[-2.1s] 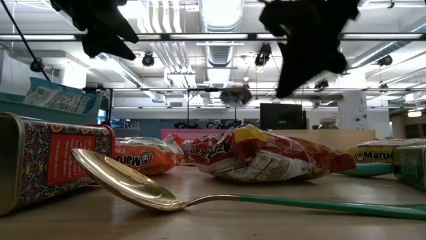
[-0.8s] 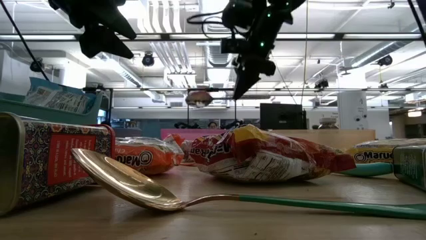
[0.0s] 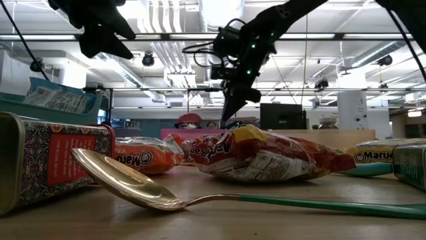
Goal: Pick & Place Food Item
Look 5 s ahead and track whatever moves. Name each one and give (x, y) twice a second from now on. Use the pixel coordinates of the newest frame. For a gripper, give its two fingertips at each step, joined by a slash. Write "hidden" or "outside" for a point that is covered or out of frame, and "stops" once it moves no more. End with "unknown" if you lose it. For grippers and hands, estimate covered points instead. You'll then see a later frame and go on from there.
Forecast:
robot's left gripper: (132, 57)/(134, 39) (132, 57)/(134, 39) (132, 57)/(134, 39) (132, 57)/(134, 39) (132, 57)/(134, 39) (132, 57)/(134, 39) (132, 57)/(134, 39) (132, 57)/(134, 39) (132, 57)/(134, 39) (138, 53)/(139, 36) (143, 51)/(145, 33)
robot's right gripper: (222, 121)/(222, 120) (215, 131)/(215, 131) (217, 134)/(217, 134) (219, 139)/(219, 139) (224, 145)/(224, 145) (224, 146)/(224, 146) (223, 136)/(225, 139) (242, 85)/(244, 90) (296, 78)/(304, 82) (344, 94)/(350, 96) (393, 121)/(397, 121)

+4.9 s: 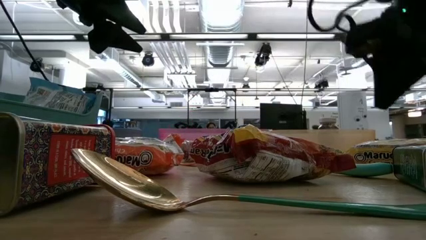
yellow ramen packet: (393, 154) (393, 154) (393, 154) (393, 154) (393, 154) (393, 154) (393, 154) (393, 154) (394, 153) (394, 151) (391, 138)
robot's right gripper: (380, 110)/(384, 111) (407, 130)/(410, 130) (420, 134)/outside outside outside outside outside outside outside outside outside

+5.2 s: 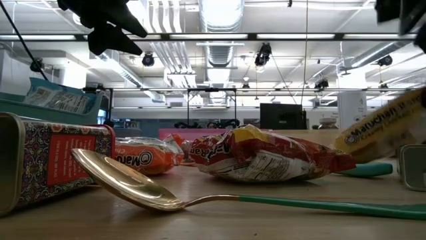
yellow ramen packet: (389, 128) (359, 104) (335, 79) (309, 55) (269, 41) (248, 34) (251, 30) (248, 25) (227, 17) (223, 11) (218, 7)
robot's left gripper: (142, 53)/(146, 36) (142, 57)/(146, 41) (148, 52)/(152, 34) (164, 36)/(161, 12) (190, 25)/outside (202, 27)/outside (200, 24)/outside (198, 20)/outside (193, 11)/outside (193, 10)/outside outside
robot's right gripper: outside (365, 65)/(365, 65) (331, 38)/(331, 38) (309, 4)/(309, 4) outside outside outside outside outside outside outside

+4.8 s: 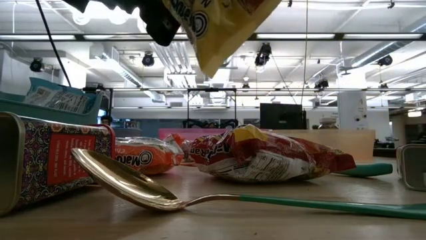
yellow ramen packet: (220, 7) (216, 5) (216, 23) (174, 44) (129, 35) (87, 30) (60, 54) (48, 86) (43, 98) (42, 101) (42, 101)
robot's left gripper: (188, 0)/outside outside (192, 0)/(192, 0) (163, 19)/(163, 19) (120, 6)/(120, 6) outside (50, 36)/(50, 36) (44, 71)/(44, 71) (33, 91)/(33, 91) (30, 95)/(30, 95) (30, 95)/(30, 95)
robot's right gripper: outside outside outside outside (276, 39)/(271, 36) (308, 97)/(296, 81) (309, 99)/(297, 83) (307, 99)/(295, 83) (303, 98)/(292, 83) (301, 97)/(291, 82) (298, 96)/(288, 82)

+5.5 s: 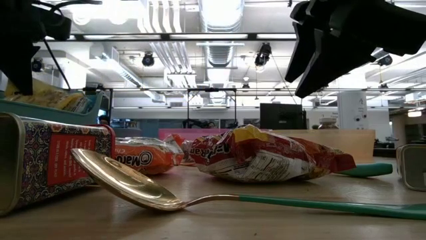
teal plastic basket: (44, 123) (44, 123) (37, 124) stops
blue ramen packet: (61, 107) (61, 107) (56, 108) (54, 108) (52, 108) stops
robot's left gripper: (29, 95)/(29, 95) (27, 95)/(30, 95) outside outside outside outside outside outside outside (8, 58)/(17, 49) (66, 33)/(68, 10)
robot's right gripper: (297, 96)/(288, 82) (294, 95)/(286, 81) (292, 94)/(284, 81) (291, 93)/(283, 80) (288, 92)/(281, 80) (287, 91)/(280, 79) (285, 90)/(279, 79) (284, 90)/(278, 79) (284, 90)/(276, 78) (288, 92)/(273, 77) (287, 92)/(273, 77)

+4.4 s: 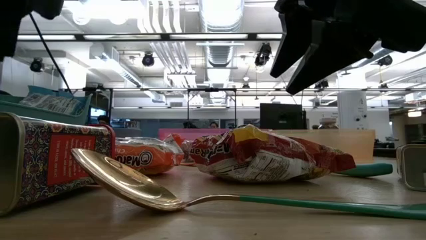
utensil with thick teal handle: (345, 170) (345, 170) (345, 170) (345, 170) (345, 170) (345, 170) (345, 170) (345, 170) (345, 168) (333, 157) (293, 118)
robot's left gripper: outside/(8, 56) (59, 37)/(62, 16) (99, 11)/outside outside (115, 2)/outside (113, 4)/outside (111, 6)/outside (111, 7)/outside (111, 7)/outside (109, 10)/outside (109, 10)/outside
robot's right gripper: (288, 92)/(273, 77) (287, 92)/(273, 77) (285, 91)/(269, 75) (276, 86)/(256, 68) (214, 31)/(225, 41) (265, 90)/(279, 90) (294, 147)/(306, 142) (299, 164)/(310, 159) (304, 172)/(309, 170) (301, 163)/(302, 162) (257, 111)/(257, 110)

